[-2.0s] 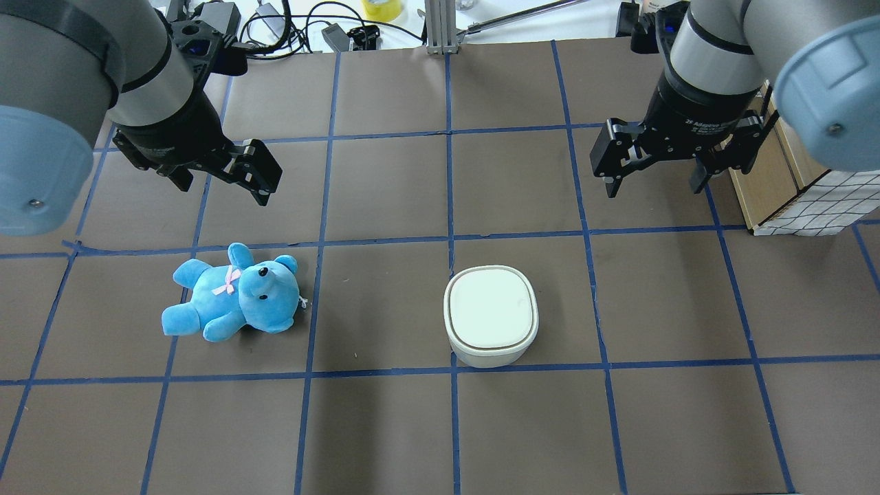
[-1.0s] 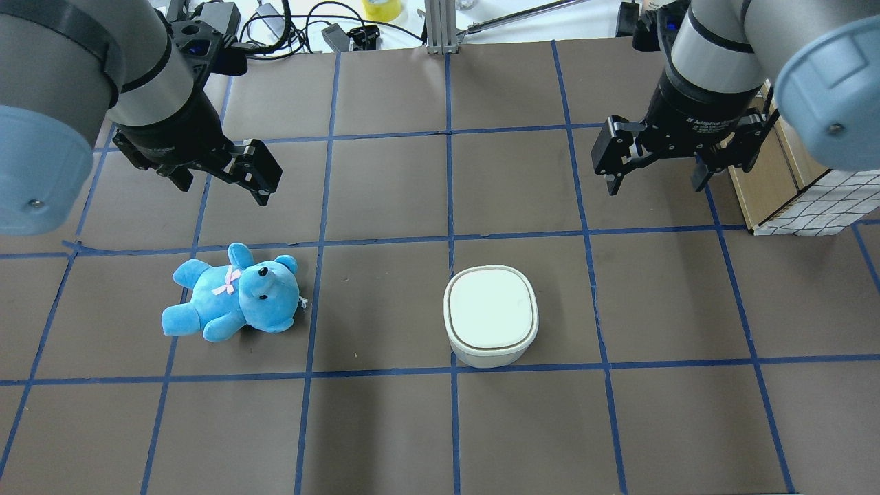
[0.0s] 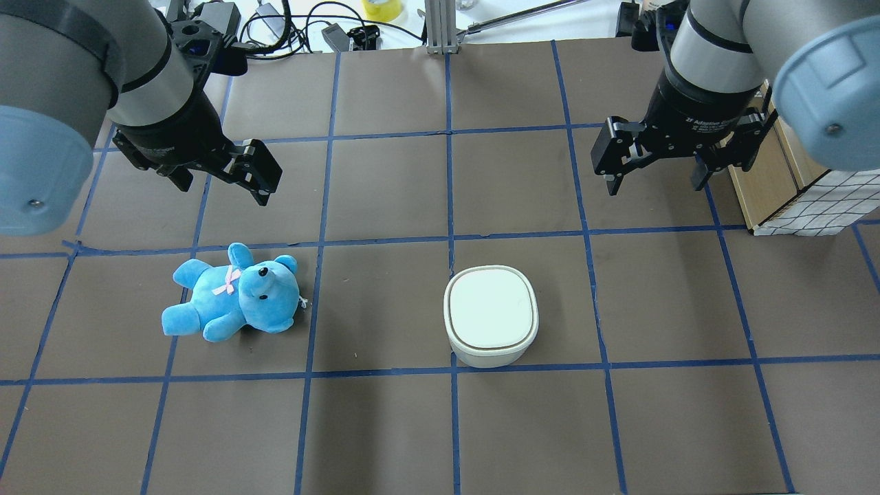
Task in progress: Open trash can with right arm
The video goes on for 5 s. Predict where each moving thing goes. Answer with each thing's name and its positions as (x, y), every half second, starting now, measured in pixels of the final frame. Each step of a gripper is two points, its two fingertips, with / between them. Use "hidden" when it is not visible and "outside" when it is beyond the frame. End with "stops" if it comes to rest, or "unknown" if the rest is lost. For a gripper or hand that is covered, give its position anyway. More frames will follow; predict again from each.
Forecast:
robot's right gripper: (614, 189)/(693, 186) (614, 189)/(692, 185) (614, 189)/(692, 186) (613, 192)/(690, 188) (613, 193)/(690, 189) (612, 194)/(690, 190) (612, 194)/(690, 191) (610, 198)/(687, 194) (611, 210)/(668, 208) (613, 230)/(614, 230) (561, 252)/(561, 252)

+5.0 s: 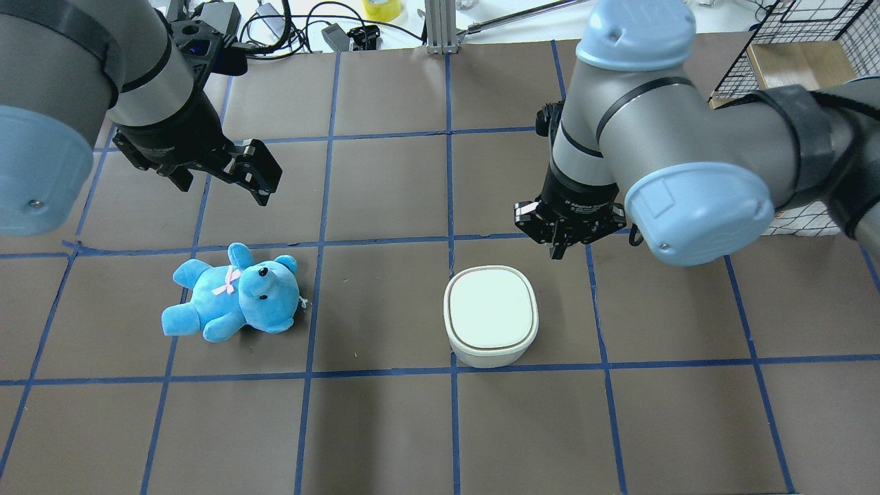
robot's right gripper: (558, 254)/(559, 254) (534, 276)/(534, 276) (522, 294)/(523, 294) (519, 300)/(519, 300) (518, 302)/(519, 302) (518, 302)/(518, 302) (517, 299)/(518, 299) (517, 266)/(517, 266) (537, 222)/(538, 222) (570, 198)/(580, 198) (612, 188)/(631, 187)

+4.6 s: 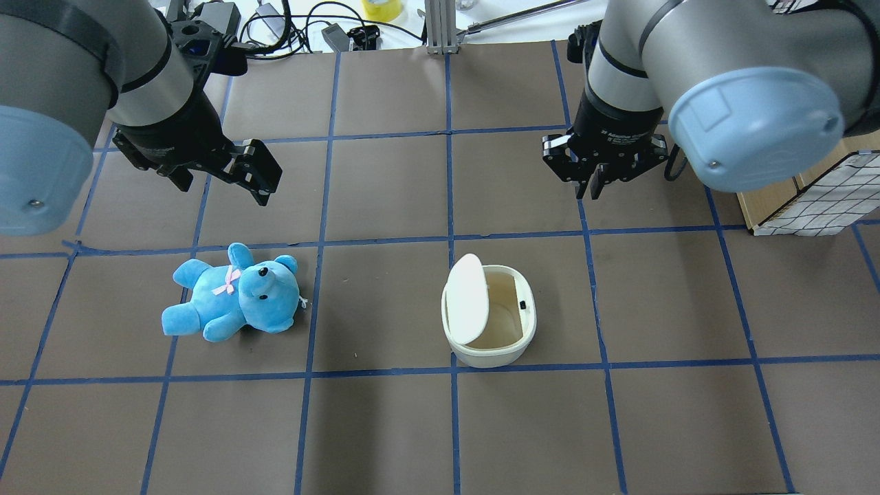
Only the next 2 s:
robot's right gripper: (580, 194)/(591, 194) (619, 187)/(639, 186) (624, 184)/(690, 179) (627, 177)/(706, 173) (623, 175)/(701, 173)

